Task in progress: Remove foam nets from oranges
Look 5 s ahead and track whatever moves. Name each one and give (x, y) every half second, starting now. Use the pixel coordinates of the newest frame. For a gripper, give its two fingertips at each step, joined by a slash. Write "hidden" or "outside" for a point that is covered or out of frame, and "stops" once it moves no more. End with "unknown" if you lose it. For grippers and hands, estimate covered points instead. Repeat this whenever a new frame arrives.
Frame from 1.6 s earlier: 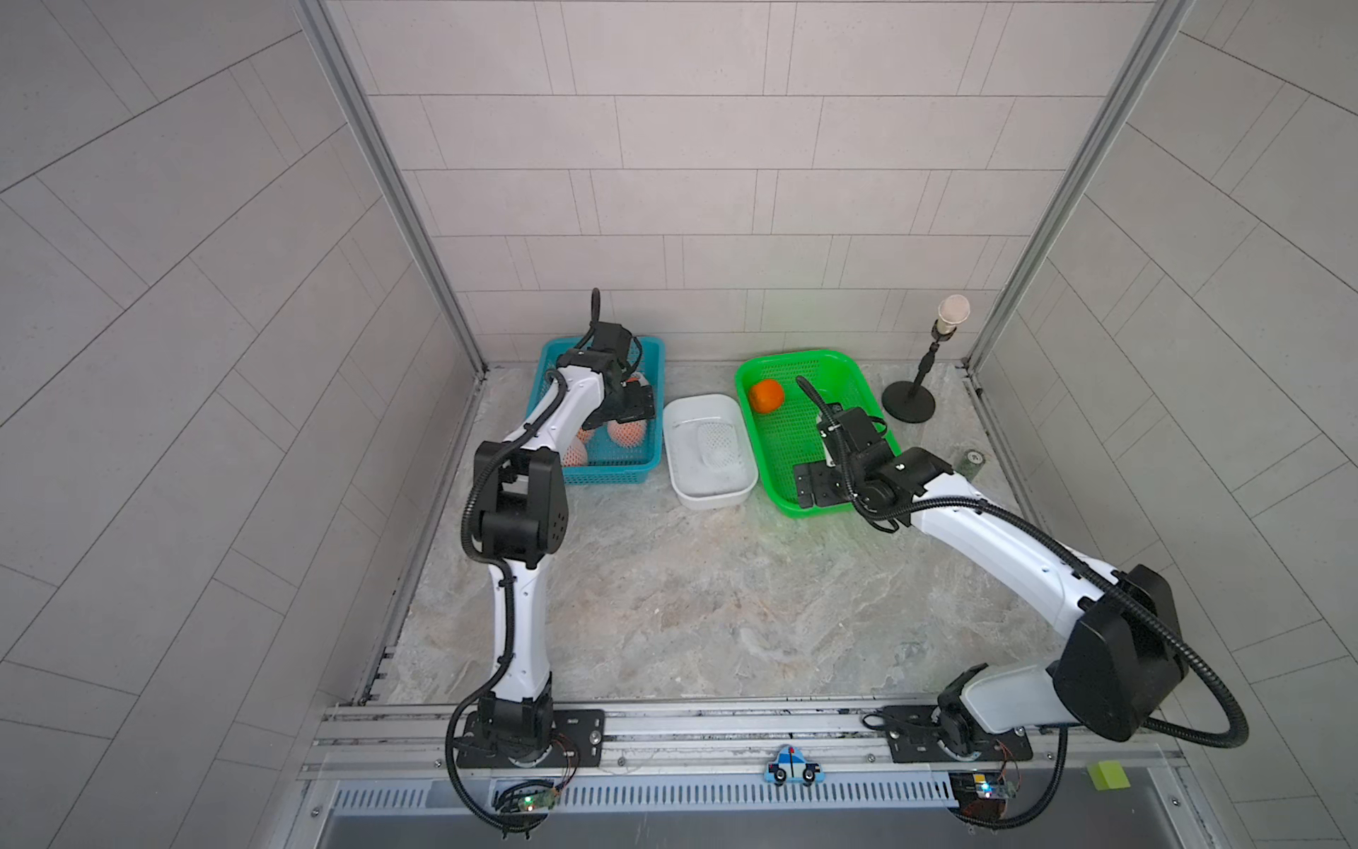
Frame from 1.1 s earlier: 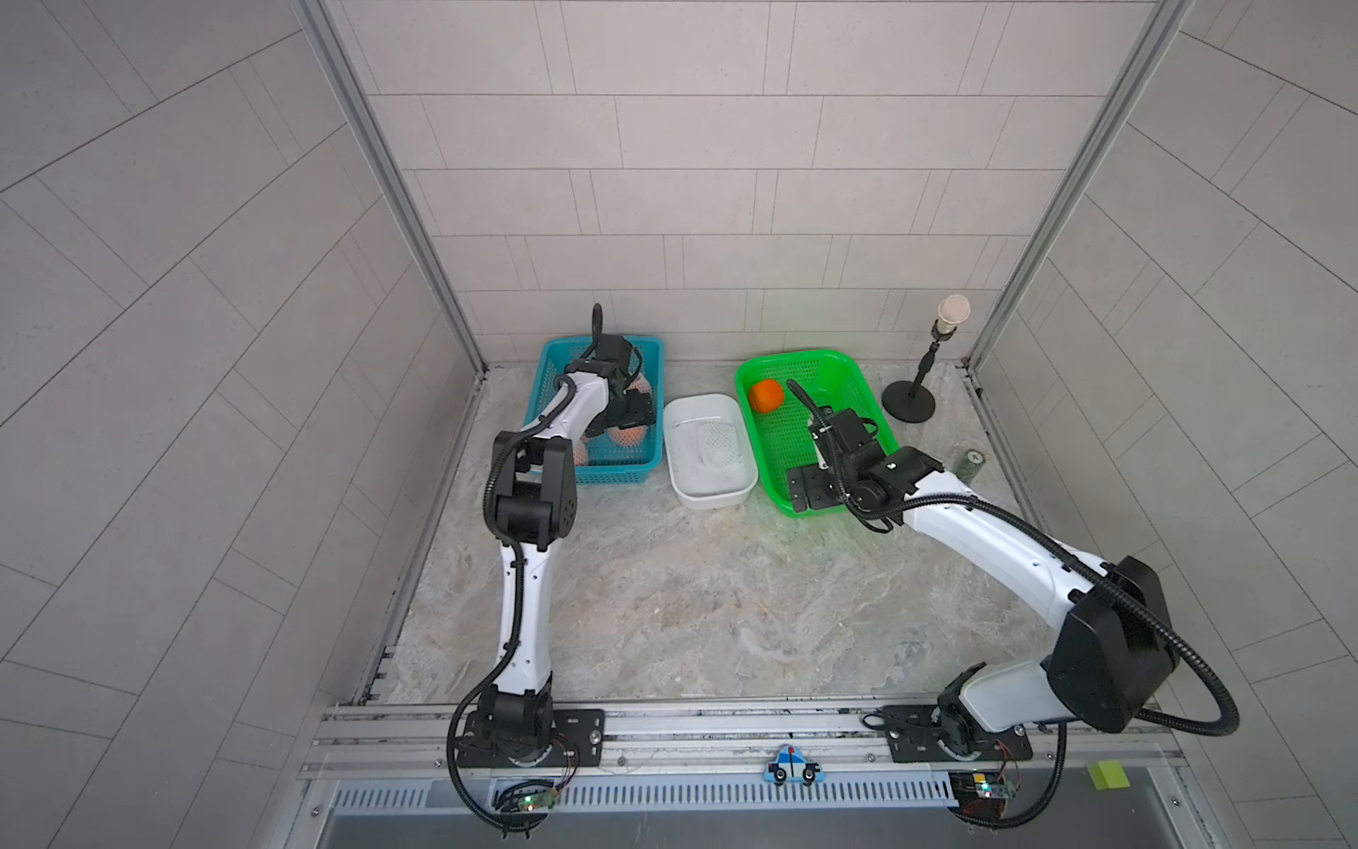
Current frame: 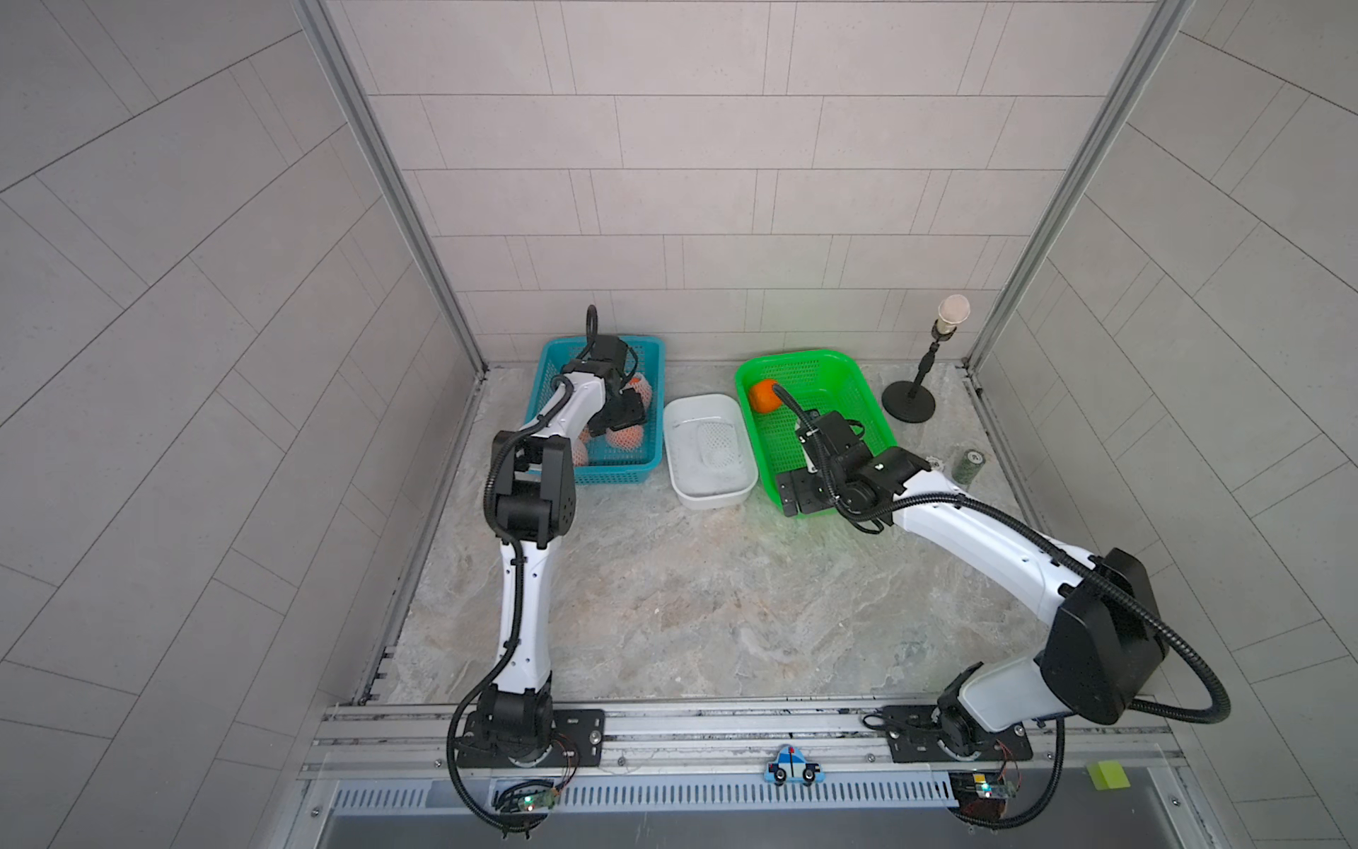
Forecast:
orange: (624, 433) (620, 433) (617, 433) (627, 448) (654, 489) (683, 559) (696, 603) stops
white foam net: (624, 431) (620, 431) (617, 431) (627, 445) (654, 487) (683, 557) (696, 601) stops
left gripper: (634, 412)/(632, 427) (631, 412)/(629, 427) (627, 412)/(625, 427) (636, 425)/(634, 439) (665, 469)/(661, 482) (697, 540)/(693, 552) (713, 588)/(709, 601) (719, 586)/(713, 609) (715, 569)/(709, 601) (692, 566)/(689, 593) (685, 565)/(681, 590)
right gripper: (787, 514)/(781, 480) (788, 512)/(782, 477) (789, 510)/(783, 474) (791, 516)/(783, 480) (801, 551)/(785, 516) (780, 589)/(793, 594) (757, 603)/(796, 637) (753, 605)/(791, 639) (743, 611)/(785, 643) (718, 614)/(759, 645) (699, 608)/(736, 639)

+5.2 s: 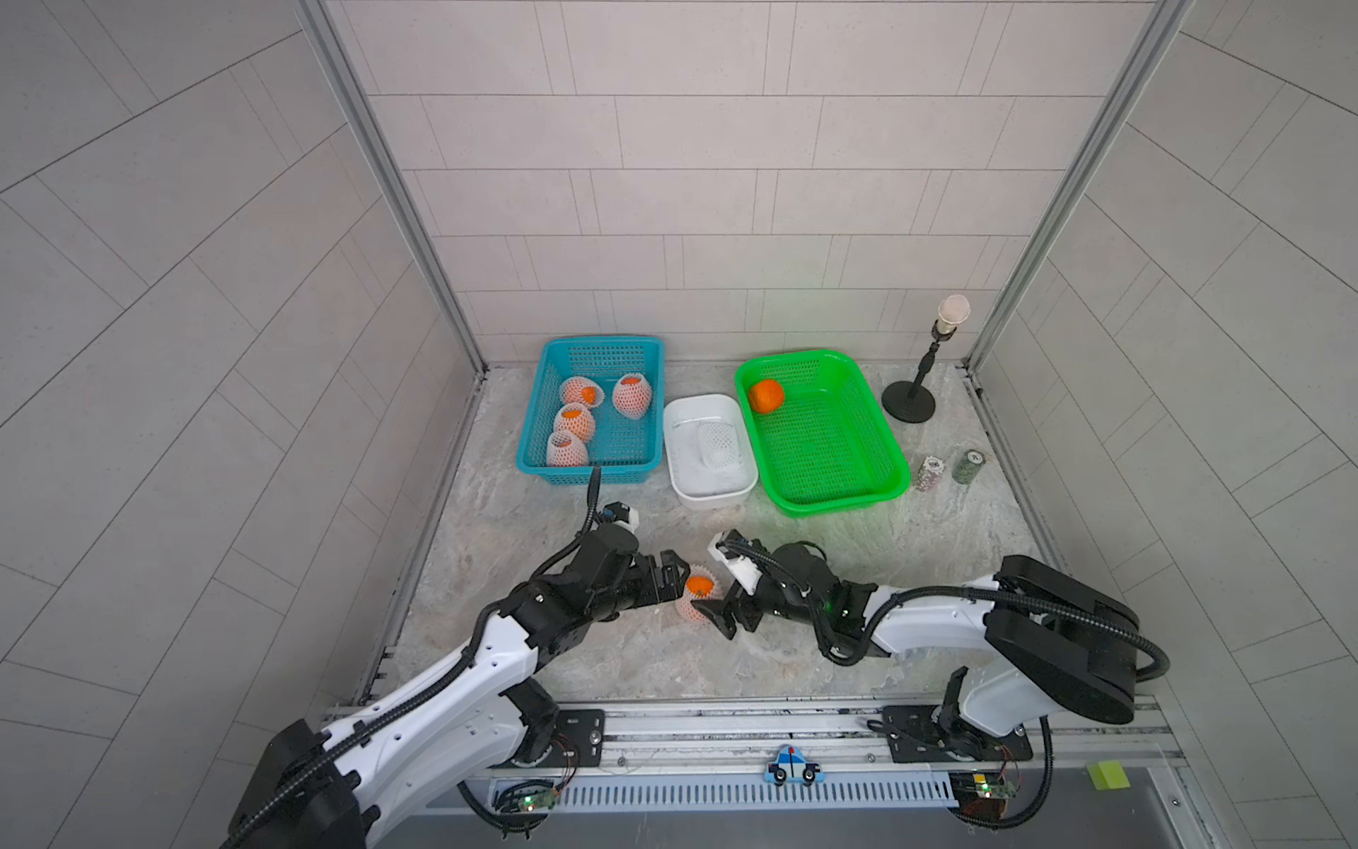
left gripper: (685, 565)/(681, 590) (685, 567)/(683, 590) (687, 565)/(683, 590) (681, 559)/(676, 584) (673, 554)/(666, 579) (654, 588)/(647, 611) stops
right gripper: (692, 603)/(728, 635) (685, 596)/(719, 628) (690, 590)/(717, 616) (691, 588)/(720, 616) (690, 590)/(724, 622) (713, 577)/(726, 605) (687, 590)/(705, 624) (680, 595)/(699, 627) (686, 597)/(702, 625) stops

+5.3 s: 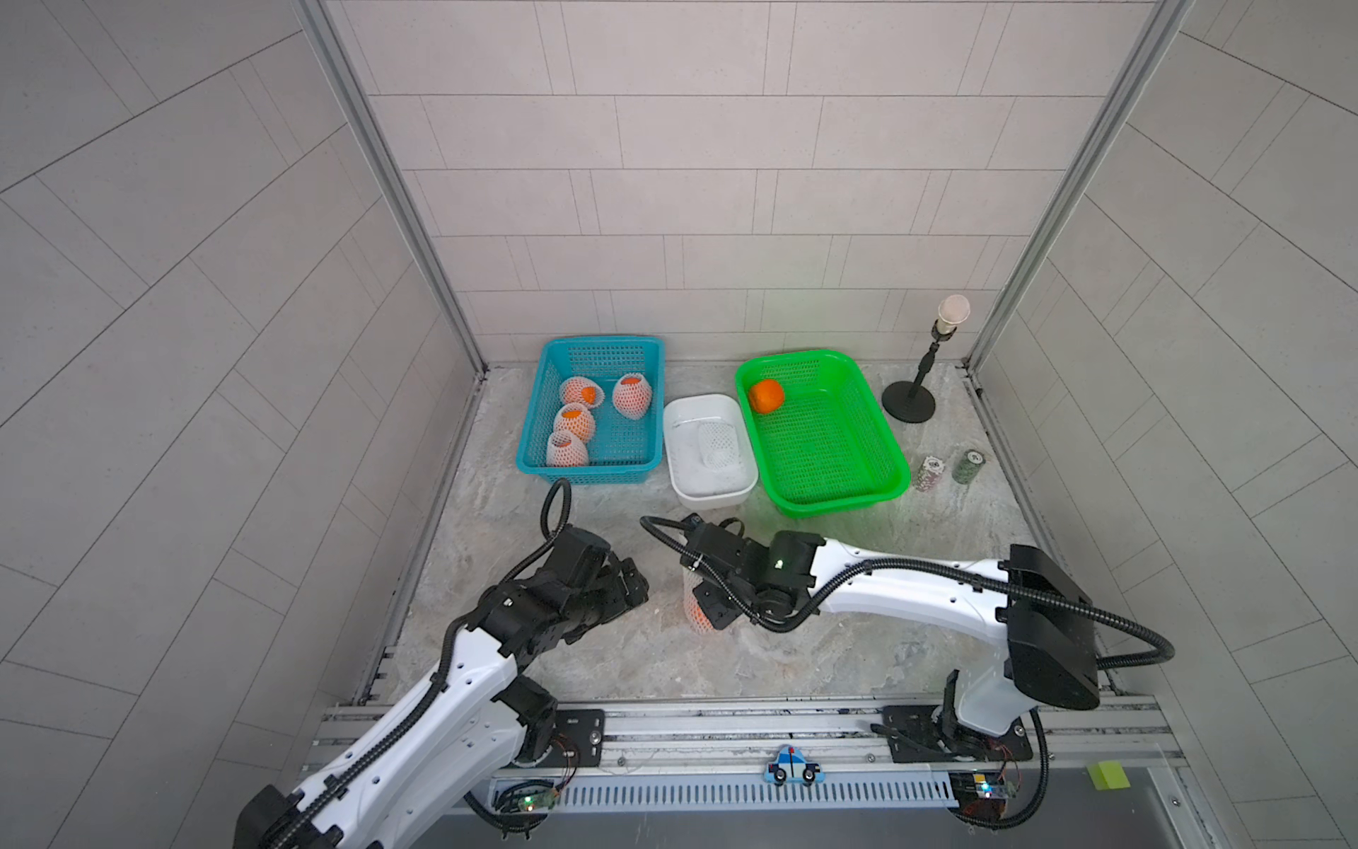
orange: (705, 609) (705, 605) (732, 620) (724, 613) stops
white foam net: (702, 601) (700, 592) (705, 588) (715, 599) (718, 593) (720, 588) (722, 574) (725, 549) (733, 525) (744, 505) (743, 503)
left gripper: (647, 582)/(643, 601) (649, 565)/(643, 594) (690, 560)/(656, 607) (687, 550)/(711, 582) (697, 554)/(712, 575) (706, 558)/(713, 568) (711, 550)/(712, 554) (711, 530)/(711, 534) (717, 509)/(717, 513) (728, 490)/(728, 494) (728, 488)/(728, 492)
right gripper: (698, 596)/(715, 624) (698, 594)/(715, 620) (713, 573)/(738, 596) (726, 584)/(736, 588) (729, 574)/(738, 579) (733, 565)/(740, 571) (742, 559)/(756, 572) (763, 556)/(796, 586) (766, 545)/(808, 583) (753, 528)/(796, 566) (741, 513)/(784, 547)

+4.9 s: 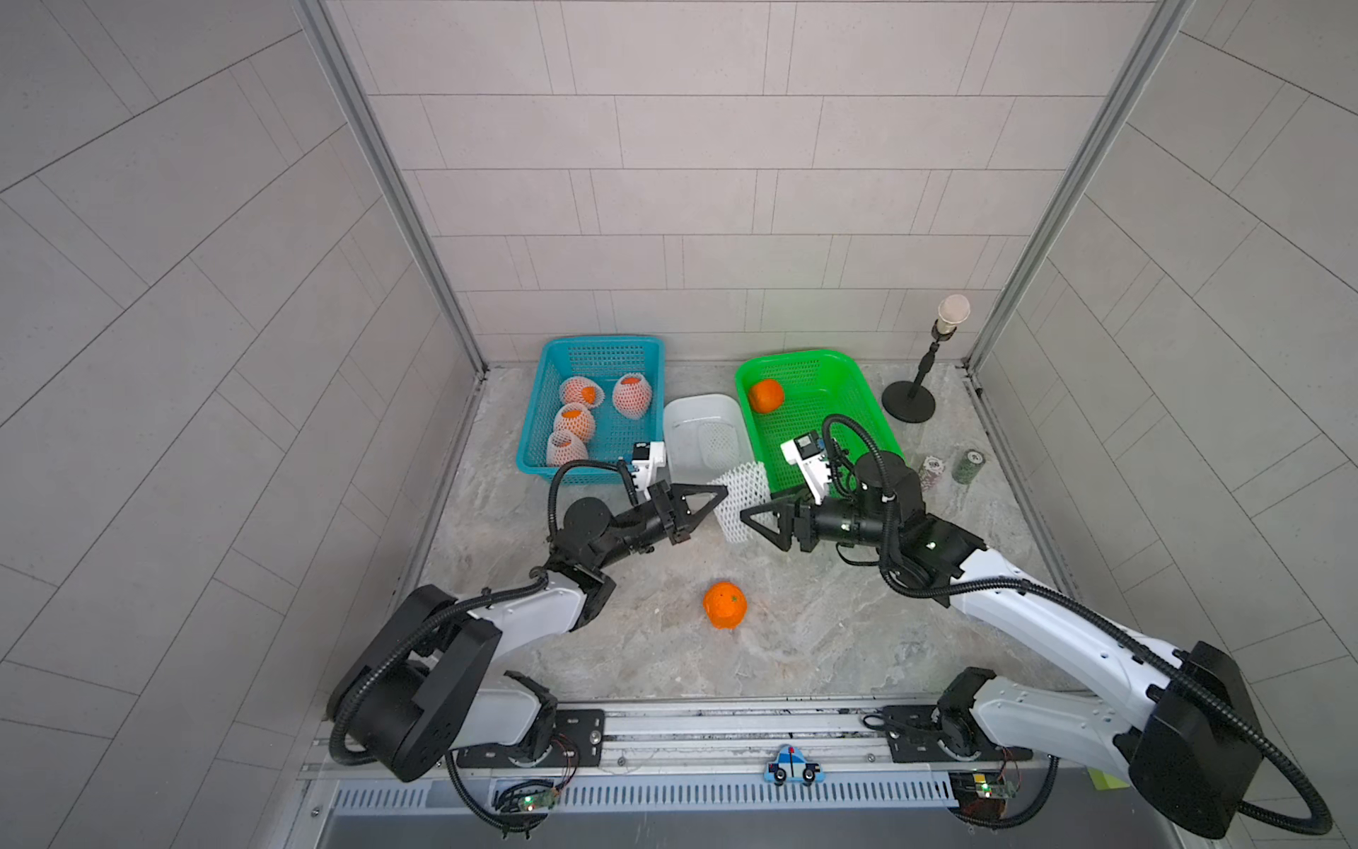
white foam net: (743, 503) (745, 503) (745, 503) (748, 501) (756, 497) (764, 494) (745, 466) (722, 452) (700, 439) stops
left gripper: (728, 488)/(728, 492) (728, 488)/(728, 492) (728, 487)/(728, 492) (723, 488)/(720, 499) (713, 492)/(703, 512) (703, 495)/(687, 526) (680, 509)/(674, 539) (670, 503)/(668, 532) stops
right gripper: (741, 514)/(783, 548) (747, 512)/(791, 545) (743, 510)/(789, 541) (746, 507)/(787, 533) (758, 501)/(785, 519) (770, 494)/(784, 505) (753, 468)/(761, 477) (717, 450)/(722, 461) (683, 433)/(685, 446) stops

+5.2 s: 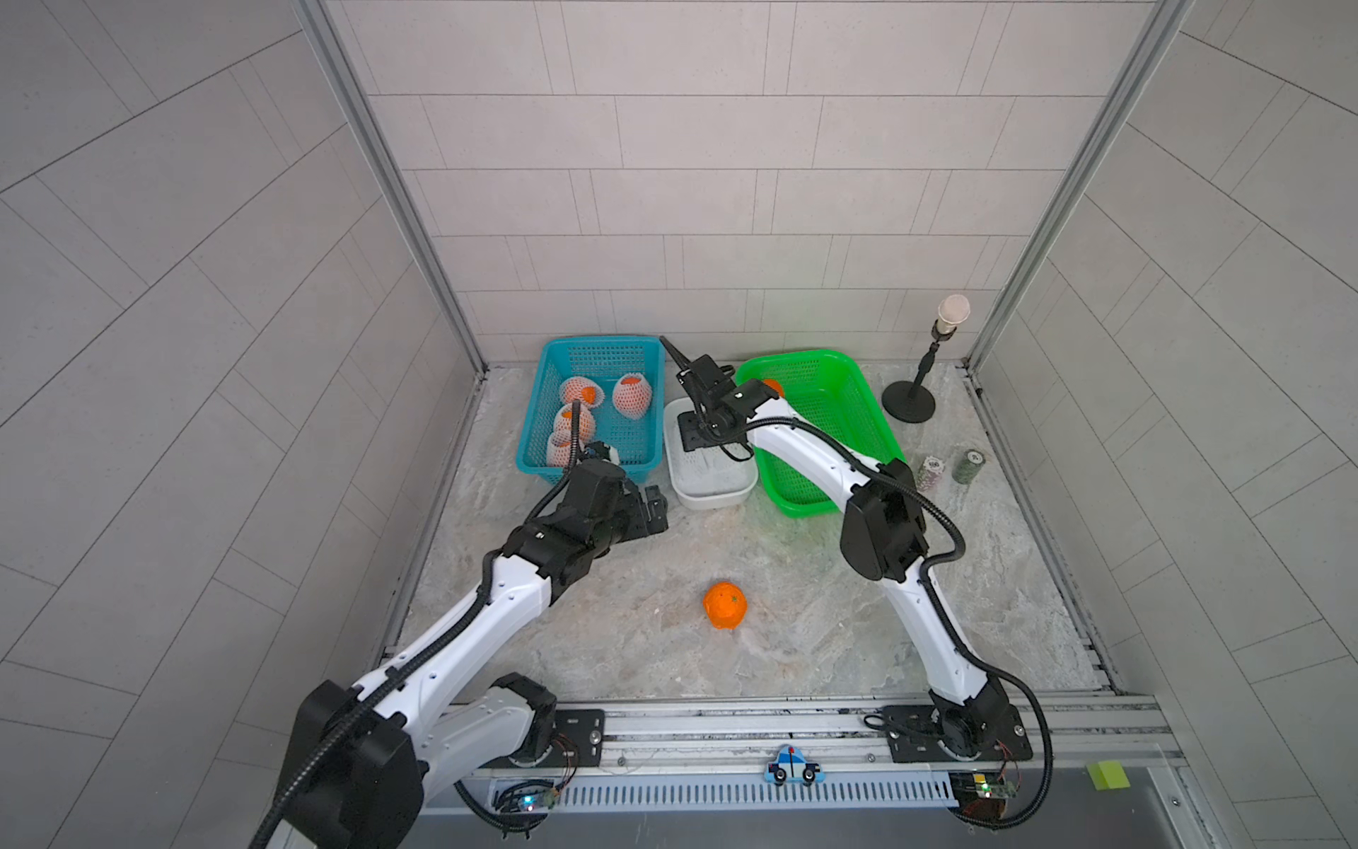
orange: (726, 605) (726, 605) (726, 605) (726, 605) (726, 605) (726, 602) (741, 564) (805, 459) (808, 422) (806, 404) (804, 397)
left gripper: (662, 497)/(664, 526) (663, 520)/(670, 545) (661, 555)/(674, 576) (655, 562)/(671, 584) (653, 562)/(670, 584) (651, 562)/(668, 583) (657, 546)/(674, 567) (686, 494)/(700, 515) (705, 482)/(716, 505) stops
right gripper: (681, 422)/(685, 448) (704, 483)/(714, 512) (737, 588)/(757, 619) (717, 604)/(738, 635) (707, 607)/(728, 638) (705, 604)/(727, 634) (725, 570)/(744, 598) (789, 460)/(798, 491) (788, 411)/(792, 436) (789, 392)/(793, 415) (785, 387)/(789, 411)

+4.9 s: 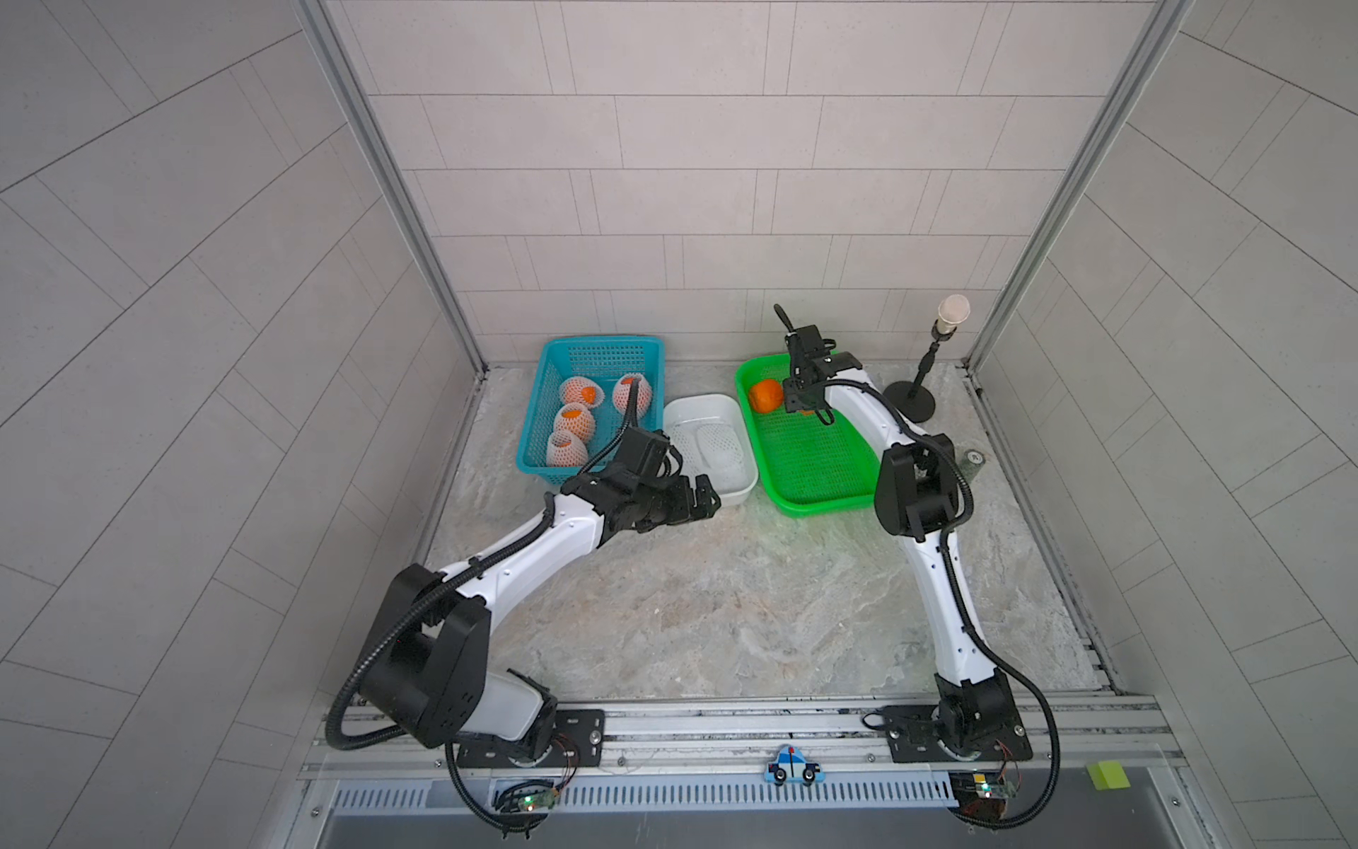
left gripper: (709, 482)/(719, 505) (709, 482)/(719, 505) (707, 484)/(717, 507) (706, 487)/(717, 510) (703, 493)/(712, 517) (665, 476)/(672, 506) (623, 442)/(629, 469) (598, 417)/(604, 440) (598, 417)/(603, 440) (600, 424)/(604, 444) (605, 427)/(609, 446)
right gripper: (785, 388)/(789, 412) (785, 382)/(789, 406) (785, 380)/(789, 405) (782, 377)/(788, 404) (792, 360)/(796, 388) (778, 423)/(786, 454) (760, 472)/(771, 506) (746, 497)/(759, 531) stops

